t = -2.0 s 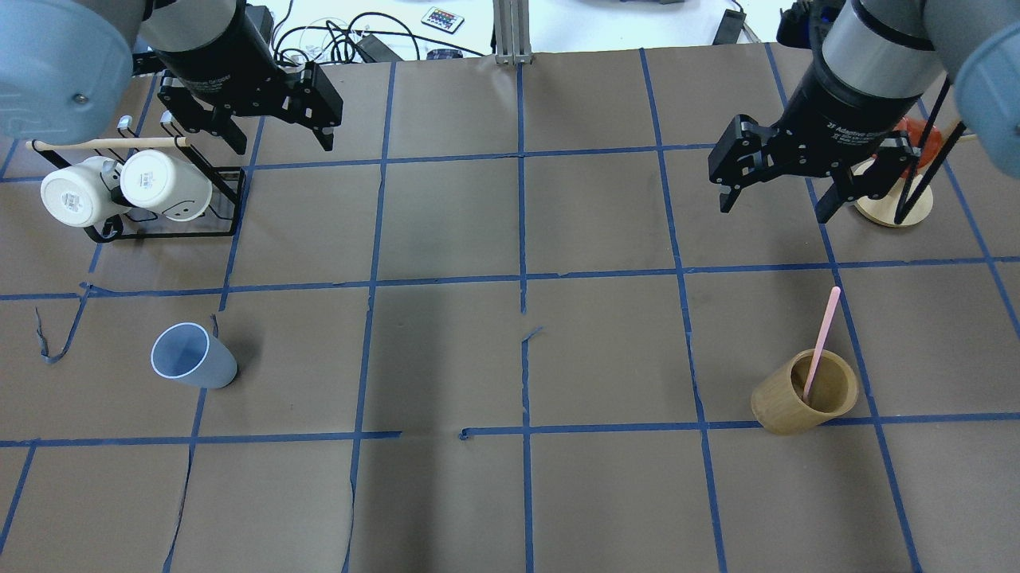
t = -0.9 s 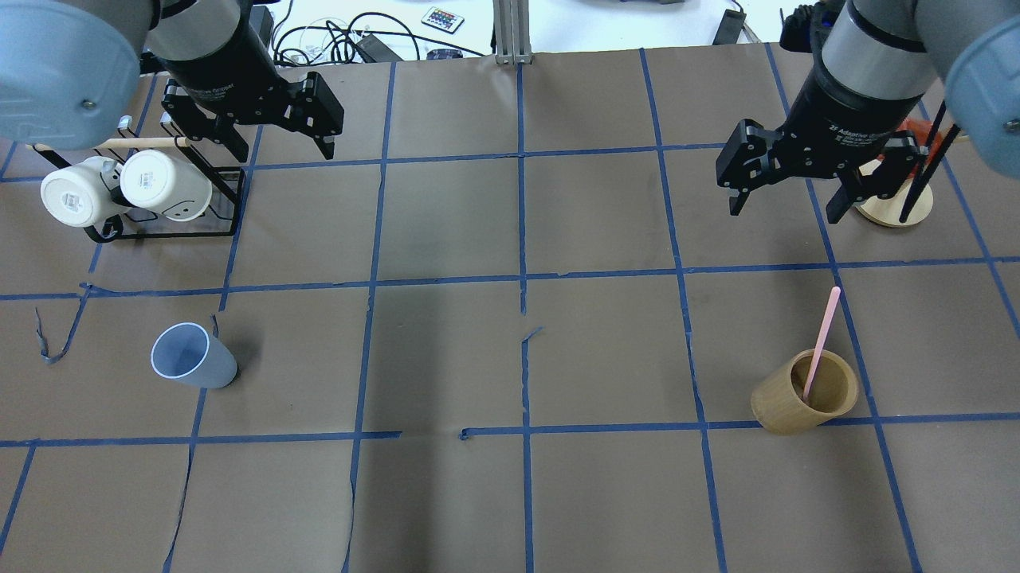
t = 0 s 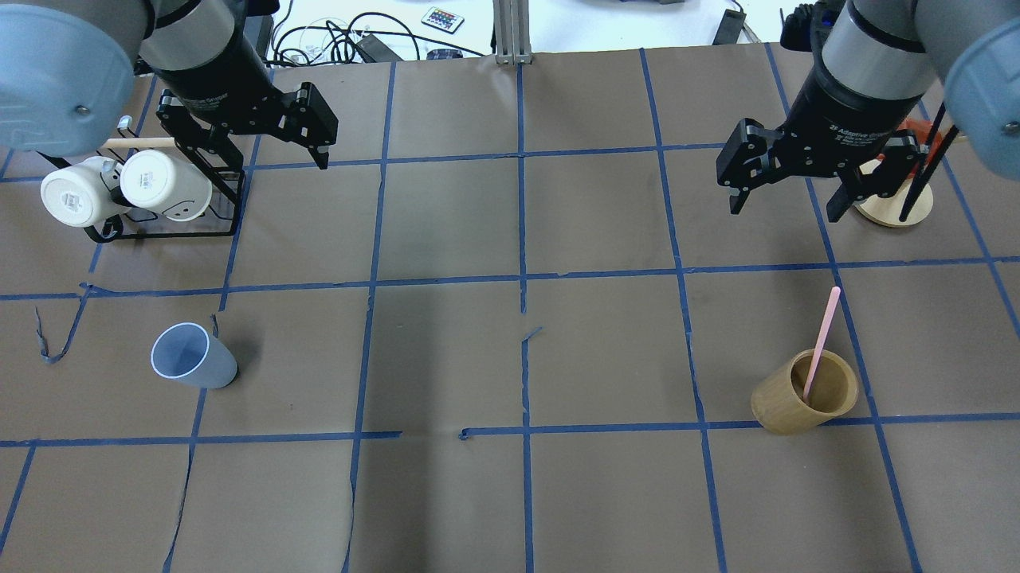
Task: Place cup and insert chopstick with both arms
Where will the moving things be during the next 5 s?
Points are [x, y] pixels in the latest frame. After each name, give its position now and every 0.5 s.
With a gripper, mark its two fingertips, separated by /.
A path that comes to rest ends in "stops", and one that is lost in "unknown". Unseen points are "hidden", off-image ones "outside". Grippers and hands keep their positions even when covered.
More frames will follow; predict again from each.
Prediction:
light blue cup: [194, 355] [194, 355] [194, 355] [194, 355] [194, 355] [194, 356] [196, 358] [202, 357] [252, 320] [342, 306] [424, 264]
robot's left gripper: [242, 171]/[320, 171] [223, 192]/[299, 193] [202, 242]/[274, 241] [172, 310]/[235, 308] [175, 339]/[235, 338] [179, 352]/[238, 351] [195, 357]/[236, 356] [218, 354]/[221, 354] [267, 312]/[270, 312] [391, 292]/[394, 292] [471, 240]/[474, 240]
robot's right gripper: [738, 208]/[827, 217] [736, 208]/[825, 218] [736, 211]/[825, 221] [737, 212]/[825, 221] [736, 215]/[824, 225] [734, 223]/[821, 233] [753, 218]/[839, 228] [805, 244]/[887, 249] [792, 295]/[866, 301] [797, 314]/[857, 319] [805, 315]/[846, 318]

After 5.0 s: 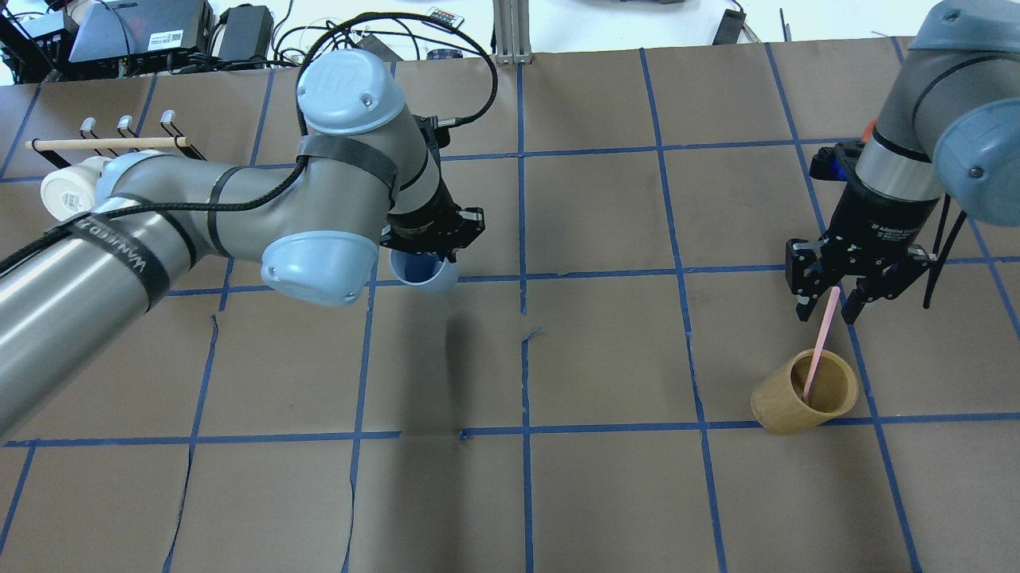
light blue cup: [424, 264] [498, 249] [507, 261] [518, 265] [526, 265] stops
pink chopstick: [819, 349] [818, 350] [810, 361] [825, 339] [841, 309] [849, 268] [828, 238] [775, 209] [702, 180] [611, 176] [537, 199]
robot's left gripper: [471, 240]/[474, 240] [525, 236]/[528, 235] [526, 248]/[529, 247] [534, 255]/[537, 255] [537, 255]/[557, 252] [447, 196]/[513, 189] [282, 149]/[351, 150] [234, 145]/[304, 147] [233, 150]/[305, 145] [234, 156]/[306, 149] [256, 168]/[331, 161]
robot's right gripper: [805, 315]/[846, 318] [812, 320]/[849, 323] [829, 320]/[835, 320] [846, 300]/[853, 300] [869, 256]/[876, 257] [886, 207]/[893, 207] [877, 194]/[884, 195] [799, 150]/[806, 151] [677, 120]/[683, 121] [562, 139]/[569, 139] [540, 166]/[546, 166]

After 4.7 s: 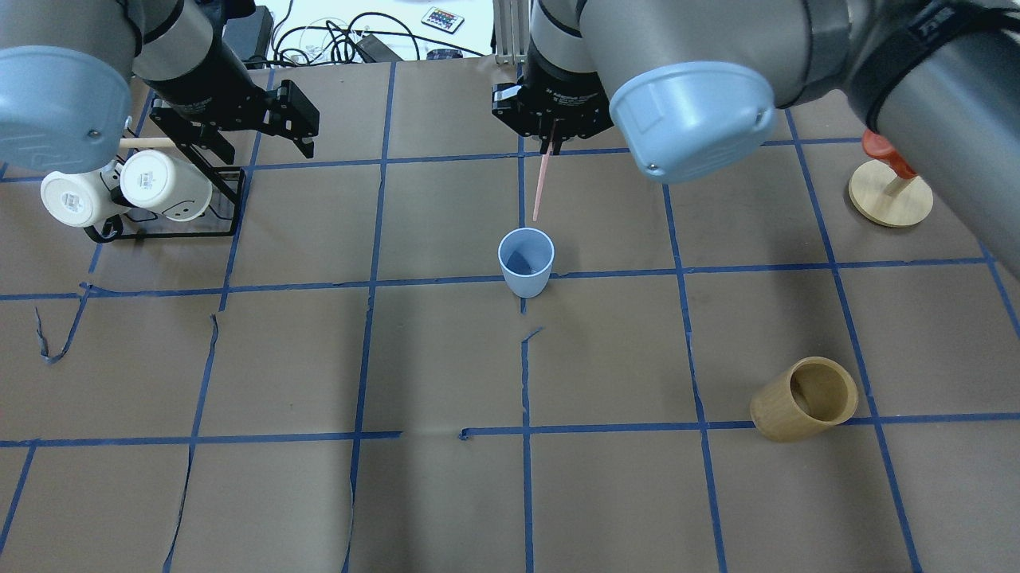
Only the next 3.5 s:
pink chopstick: [542, 180] [534, 213] [544, 234] [556, 250] stops
robot's left gripper: [242, 159]/[316, 153] [255, 179]/[332, 172] [250, 186]/[328, 180] [249, 185]/[327, 180] [250, 174]/[329, 168] [247, 166]/[325, 160] stops
robot's right gripper: [543, 152]/[549, 153] [540, 175]/[547, 175] [519, 174]/[573, 179] [574, 144]/[653, 151] [728, 135]/[815, 143] [786, 149]/[882, 159] [746, 201]/[843, 198] [745, 209]/[839, 200]

